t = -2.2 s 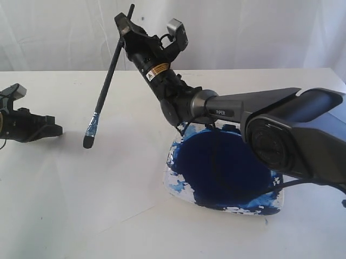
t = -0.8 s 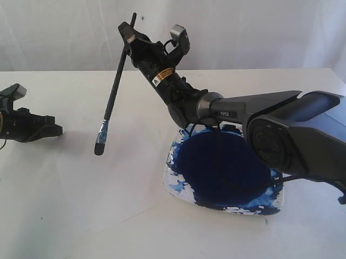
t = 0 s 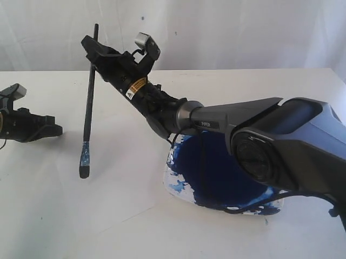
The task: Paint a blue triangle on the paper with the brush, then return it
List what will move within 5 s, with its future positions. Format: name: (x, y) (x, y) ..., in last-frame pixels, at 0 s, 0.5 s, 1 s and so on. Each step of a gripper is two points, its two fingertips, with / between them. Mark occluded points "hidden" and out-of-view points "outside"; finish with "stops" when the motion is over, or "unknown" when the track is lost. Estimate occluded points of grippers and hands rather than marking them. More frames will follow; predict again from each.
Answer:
black paintbrush: (90, 103) (84, 108) (84, 113) (90, 113) (96, 110) (115, 101) (137, 92) (140, 89) (121, 94) (102, 99) (101, 99)
robot's right gripper: (85, 37)/(87, 39) (72, 42)/(75, 43) (73, 48)/(76, 49) (75, 54)/(79, 55) (82, 50)/(85, 51) (108, 44)/(111, 45) (136, 37)/(139, 38) (137, 34)/(140, 35) (124, 23)/(126, 25) (92, 32)/(94, 33) (94, 31)/(95, 33)

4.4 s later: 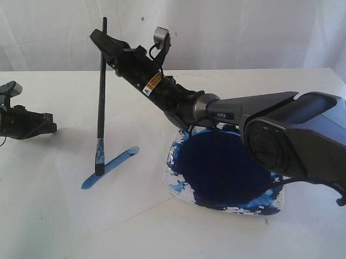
black paintbrush: (102, 99) (101, 99) (100, 100) (100, 99) (100, 98) (100, 97) (101, 98) (87, 88) (122, 60) (132, 83) (126, 85)
robot's right gripper: (94, 31)/(95, 33) (94, 31)/(95, 33) (94, 30)/(95, 33) (96, 28)/(97, 31) (97, 28)/(98, 30) (97, 27)/(98, 30) (98, 30)/(99, 32) (81, 22)/(84, 24) (137, 6)/(139, 8) (150, 34)/(152, 36) (139, 34)/(141, 36)

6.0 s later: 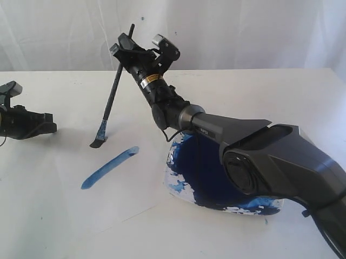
black paintbrush: (114, 89) (115, 89) (115, 91) (111, 94) (106, 101) (101, 110) (100, 113) (106, 103) (121, 89) (124, 83) (121, 83)
robot's left gripper: (54, 130)/(55, 130) (54, 130)/(55, 130) (54, 130)/(55, 130) (54, 130)/(55, 130) (54, 130)/(55, 130) (57, 130)/(58, 130) (59, 131)/(60, 131) (62, 131)/(63, 131) (63, 127)/(65, 127) stops
robot's right gripper: (121, 37)/(123, 38) (118, 36)/(121, 38) (125, 37)/(127, 38) (114, 41)/(117, 42) (107, 45)/(109, 46) (96, 54)/(98, 56) (93, 57)/(95, 59) (109, 46)/(110, 48) (135, 39)/(136, 42) (142, 33)/(144, 36) (134, 33)/(137, 36)

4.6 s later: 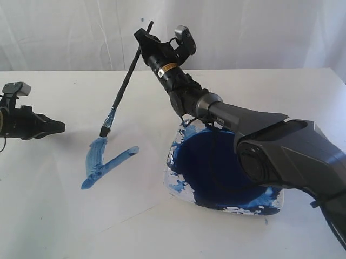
black paintbrush: (125, 81) (120, 83) (119, 84) (117, 82) (117, 80) (118, 80) (118, 80) (118, 80) (119, 78) (127, 79) (134, 84)
robot's right gripper: (140, 31)/(142, 33) (132, 34)/(135, 36) (131, 34)/(134, 36) (121, 28)/(124, 29) (120, 30)/(123, 32) (120, 34)/(124, 35) (122, 33)/(125, 34) (119, 32)/(122, 32) (119, 30)/(123, 31) (124, 33)/(128, 33) (130, 36)/(133, 36)

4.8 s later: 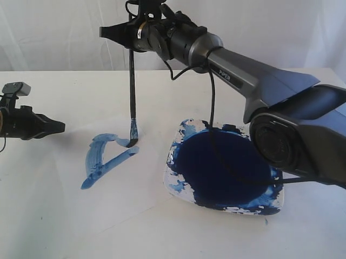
black paintbrush: (132, 82) (136, 87) (128, 81) (119, 75) (114, 75) (113, 70) (119, 53) (141, 40) (185, 64) (228, 75) (255, 96)
robot's right gripper: (127, 35)/(131, 35) (128, 39)/(132, 39) (122, 27)/(126, 27) (116, 24)/(120, 25) (111, 24)/(115, 25) (112, 13)/(116, 14) outside outside outside outside (285, 40)/(289, 43)

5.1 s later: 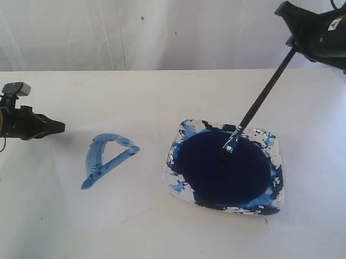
black paintbrush: (260, 100) (264, 119) (262, 131) (256, 137) (254, 143) (252, 148) (245, 148) stops
robot's left gripper: (63, 128)/(64, 127) (68, 124)/(69, 124) (54, 76)/(55, 76) (42, 23)/(43, 24) outside outside outside outside outside outside outside
robot's right gripper: (292, 41)/(296, 44) (304, 74)/(308, 78) (298, 85)/(301, 89) (294, 92)/(296, 96) (292, 97)/(295, 100) (290, 106)/(293, 109) (284, 101)/(296, 116) (303, 70)/(315, 78) outside outside outside

